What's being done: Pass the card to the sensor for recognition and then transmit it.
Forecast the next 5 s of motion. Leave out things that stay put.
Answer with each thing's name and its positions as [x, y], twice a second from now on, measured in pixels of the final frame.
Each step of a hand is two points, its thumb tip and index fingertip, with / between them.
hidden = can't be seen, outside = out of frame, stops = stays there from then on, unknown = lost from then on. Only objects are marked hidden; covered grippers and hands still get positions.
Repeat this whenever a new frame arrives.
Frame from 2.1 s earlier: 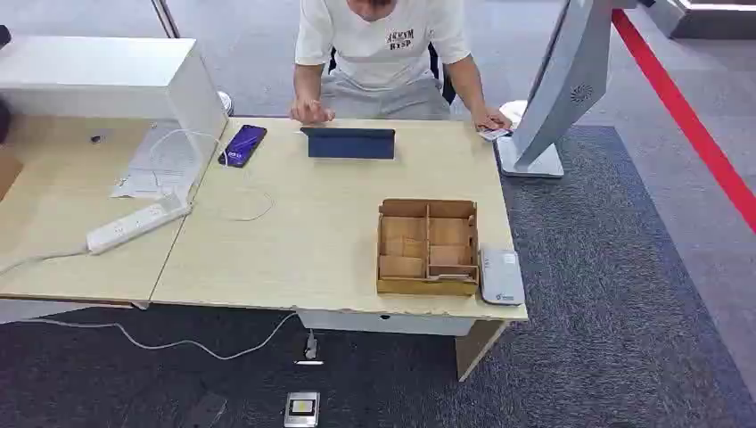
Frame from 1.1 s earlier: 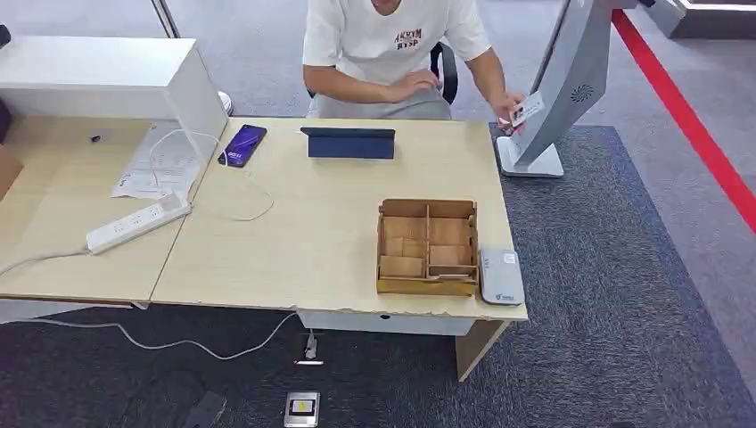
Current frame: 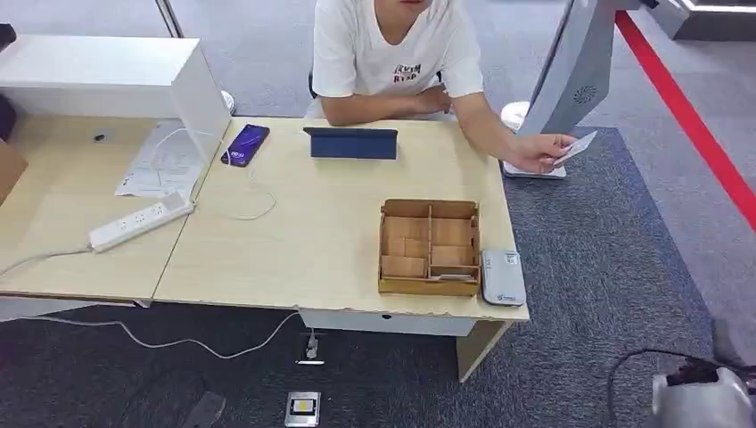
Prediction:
white ID card: [575, 148] [573, 136] [569, 132] [556, 153] [548, 149] [554, 137] [559, 142] [566, 161] [579, 191] [563, 219] [532, 241]
human hand on the left: [444, 90]/[450, 100] [446, 89]/[450, 100] [448, 89]/[450, 100] [447, 90]/[450, 100] [446, 91]/[450, 101] [446, 92]/[450, 102] [445, 93]/[449, 103] [439, 99]/[447, 111] stops
human hand on the right: [563, 153]/[575, 142] [563, 128]/[575, 123] [558, 114]/[570, 114] [539, 135]/[551, 135] [530, 134]/[542, 133] [534, 128]/[548, 124] [513, 133]/[523, 124] [467, 170]/[476, 168] [447, 188]/[456, 191] stops
right robot hand: [679, 369]/[719, 320] [629, 259]/[686, 199] [582, 170]/[643, 99] [549, 171]/[574, 90] [547, 167]/[558, 96] [556, 148]/[553, 129] [562, 157]/[552, 137] [569, 176]/[558, 156] [579, 205]/[570, 186] [564, 232]/[553, 214] [535, 253]/[523, 236]

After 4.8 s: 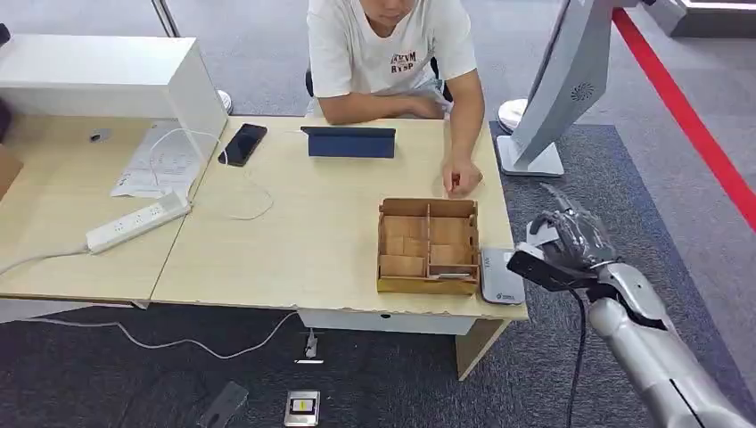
white ID card: [542, 233] [521, 251] [516, 262] [511, 266] [503, 272] [510, 281] [526, 290] [546, 287] [597, 199] [593, 155] [542, 118]
human hand on the right: [448, 190]/[456, 193] [449, 190]/[457, 192] [453, 189]/[461, 192] [458, 190]/[465, 193] [474, 190]/[485, 197] [475, 192]/[487, 201] [475, 193]/[488, 203] [475, 192]/[489, 202] [510, 174]/[526, 177] [565, 150]/[580, 142] [524, 113]/[538, 105]
right robot hand: [545, 246]/[533, 229] [525, 262]/[513, 246] [523, 273]/[511, 258] [518, 278]/[505, 264] [510, 283]/[498, 270] [517, 293]/[505, 280] [532, 300]/[520, 287] [552, 297]/[540, 283] [599, 212]/[585, 196] [593, 170]/[580, 154] [549, 135]/[531, 110]

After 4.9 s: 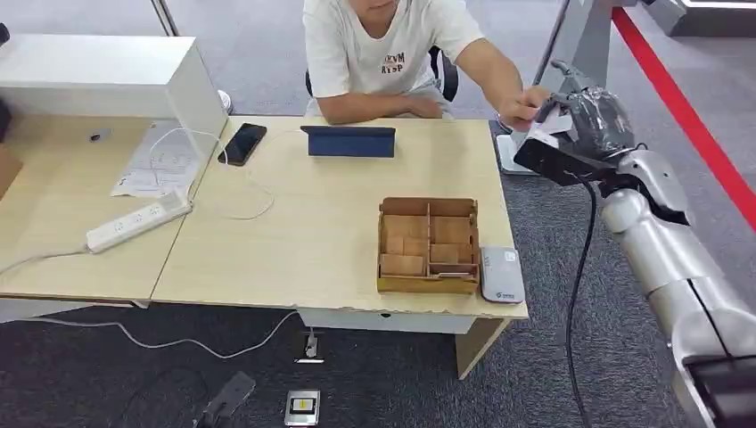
white ID card: [552, 119] [502, 111] [456, 175] stops
human hand on the right: [535, 114]/[548, 104] [482, 111]/[499, 106] [463, 155]/[476, 160] [483, 174]/[493, 180] [495, 186]/[503, 192] stops
right robot hand: [556, 135]/[540, 118] [519, 134]/[497, 77] [513, 131]/[512, 66] [502, 192]/[521, 127] [492, 240]/[517, 172] [481, 271]/[492, 194] [466, 277]/[474, 203] [450, 278]/[457, 208] [437, 280]/[444, 213] [438, 285]/[444, 217] [438, 290]/[444, 222]

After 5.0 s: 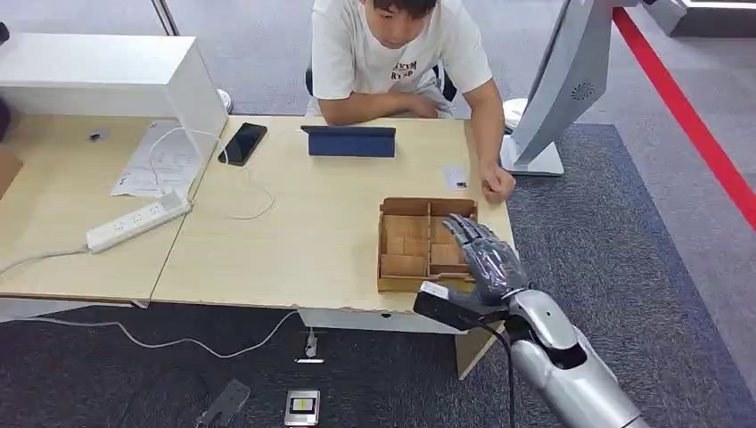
right robot hand: [438, 290]/[444, 222] [435, 297]/[441, 227] [430, 300]/[430, 231] [430, 300]/[425, 233] [436, 297]/[431, 232] [442, 297]/[436, 233] [449, 299]/[444, 235] [460, 303]/[459, 240] [462, 303]/[462, 240] [449, 300]/[448, 236] [450, 290]/[449, 254]

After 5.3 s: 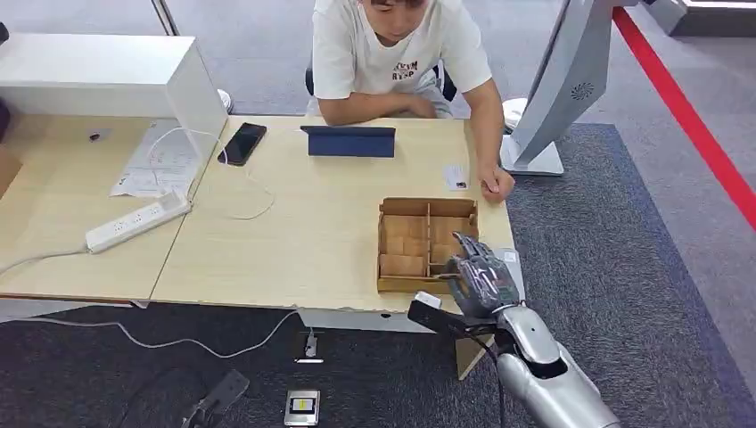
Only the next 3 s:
brown card: [452, 277] [455, 277] [468, 229] [463, 184] [459, 139] [456, 132] [428, 167]
human hand on the right: [494, 188]/[504, 193] [494, 188]/[504, 193] [489, 179]/[506, 183] [472, 154]/[487, 159] [455, 130]/[468, 135] [449, 127]/[462, 135] [429, 161]/[439, 185]
right robot hand: [451, 284]/[450, 265] [462, 281]/[457, 265] [476, 234]/[467, 222] [472, 184]/[462, 174] [467, 134]/[458, 127] [462, 132]/[452, 115] [461, 136]/[455, 76]

